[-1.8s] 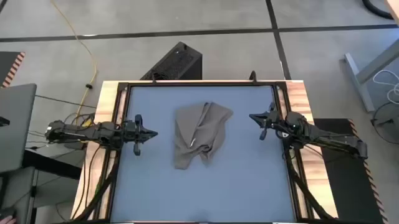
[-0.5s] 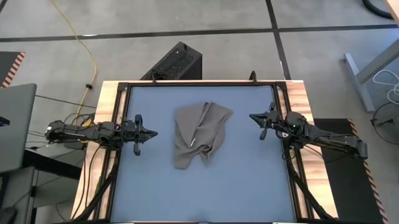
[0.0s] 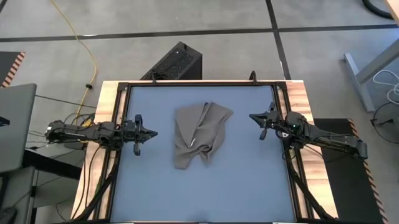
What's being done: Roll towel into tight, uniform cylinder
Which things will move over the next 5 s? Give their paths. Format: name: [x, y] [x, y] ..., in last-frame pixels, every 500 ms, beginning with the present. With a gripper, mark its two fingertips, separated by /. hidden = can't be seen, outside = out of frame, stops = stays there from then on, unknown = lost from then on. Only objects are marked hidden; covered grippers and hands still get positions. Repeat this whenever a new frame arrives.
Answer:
robot's left gripper: [158, 134]/[158, 134] [158, 134]/[158, 134] [158, 134]/[158, 134] [158, 132]/[158, 132] [153, 118]/[153, 118] [169, 126]/[169, 126] [180, 132]/[180, 136] [191, 138]/[190, 145] [195, 135]/[190, 140] [195, 138]/[189, 141] [192, 137]/[192, 137]
robot's right gripper: [248, 116]/[249, 115] [248, 116]/[249, 115] [248, 116]/[249, 115] [248, 116]/[249, 115] [248, 116]/[249, 115] [248, 116]/[249, 115] [251, 110]/[251, 109] [248, 116]/[248, 116] [241, 126]/[241, 125] stops

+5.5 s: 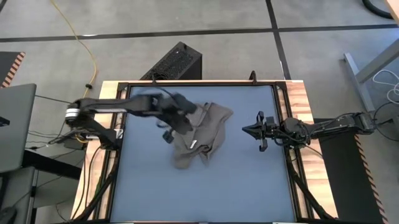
gray towel: [201, 132] [201, 132] [201, 132] [201, 132] [201, 132] [201, 132] [201, 132] [201, 131] [202, 122] [198, 116] [197, 118]
robot's left gripper: [193, 129]/[193, 129] [189, 107]/[189, 107] [196, 107]/[197, 112] [199, 105]/[201, 111] [201, 101]/[204, 106] [200, 100]/[204, 106] [197, 100]/[200, 104] [199, 105]/[199, 105] [203, 88]/[203, 88] [190, 88]/[190, 88] [189, 108]/[189, 108]

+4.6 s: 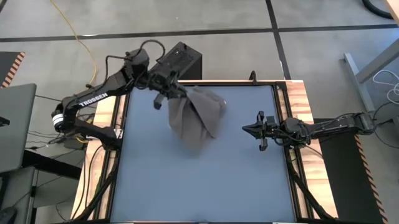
gray towel: [196, 115] [197, 119] [198, 123] [199, 125] [199, 125] [199, 125] [199, 125] [199, 125] [201, 135] [204, 144] [203, 144]
robot's left gripper: [189, 95]/[189, 95] [188, 109]/[188, 109] [179, 133]/[179, 133] [175, 128]/[175, 128] [175, 128]/[175, 128] [174, 129]/[174, 129] [175, 129]/[175, 129] [178, 131]/[178, 131] [185, 125]/[185, 125] [175, 132]/[175, 132] [172, 125]/[172, 127]
robot's right gripper: [241, 128]/[241, 127] [241, 128]/[241, 127] [240, 136]/[240, 135] [233, 142]/[232, 141] [217, 149]/[217, 148] [219, 145]/[220, 140] [214, 144]/[216, 138] [213, 140]/[213, 139] [226, 132]/[226, 132] [218, 135]/[218, 135] [211, 137]/[211, 136]

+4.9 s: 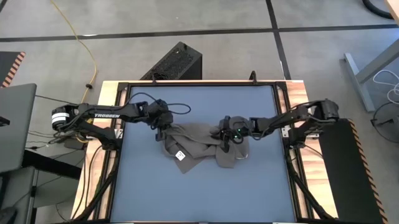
robot's left gripper: [172, 126]/[172, 126] [173, 119]/[173, 127] [189, 132]/[186, 141] [206, 139]/[203, 149] [223, 144]/[219, 153] [234, 151]/[230, 159] [235, 142]/[231, 150] [233, 141]/[230, 149] [232, 144]/[232, 145] [224, 139]/[224, 139] [193, 117]/[193, 117]
robot's right gripper: [211, 137]/[211, 136] [211, 136]/[211, 136] [211, 137]/[211, 136] [212, 140]/[213, 135] [226, 146]/[227, 142] [240, 150]/[242, 147] [241, 152]/[244, 148] [241, 151]/[244, 148] [241, 151]/[244, 147] [241, 150]/[243, 146] [238, 146]/[241, 142]

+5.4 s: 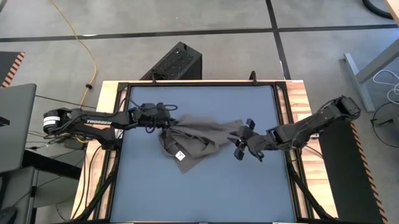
gray towel: [196, 140] [196, 143] [195, 145] [195, 146] stops
robot's left gripper: [179, 122]/[179, 122] [173, 153]/[172, 155] [167, 156]/[167, 158] [166, 142]/[165, 145] [175, 129]/[174, 135] [175, 130]/[174, 136] [176, 131]/[175, 134] [179, 131]/[179, 131] [173, 127]/[173, 127] [179, 127]/[178, 130] [180, 122]/[180, 128]
robot's right gripper: [227, 138]/[229, 134] [213, 139]/[215, 134] [212, 149]/[214, 145] [213, 149]/[214, 144] [212, 148]/[214, 144] [212, 148]/[214, 144] [212, 148]/[214, 144] [214, 148]/[215, 144] [226, 138]/[227, 133] [239, 132]/[243, 125] [241, 136]/[243, 128]

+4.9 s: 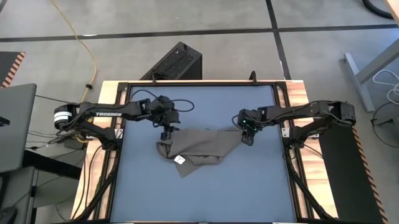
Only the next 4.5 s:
robot's left gripper: [181, 123]/[180, 129] [181, 130]/[180, 136] [179, 135]/[178, 137] [181, 136]/[181, 136] [174, 132]/[174, 133] [176, 135]/[178, 139] [176, 138]/[180, 142] [182, 140]/[184, 143] [188, 137]/[188, 137] [181, 128]/[181, 128]

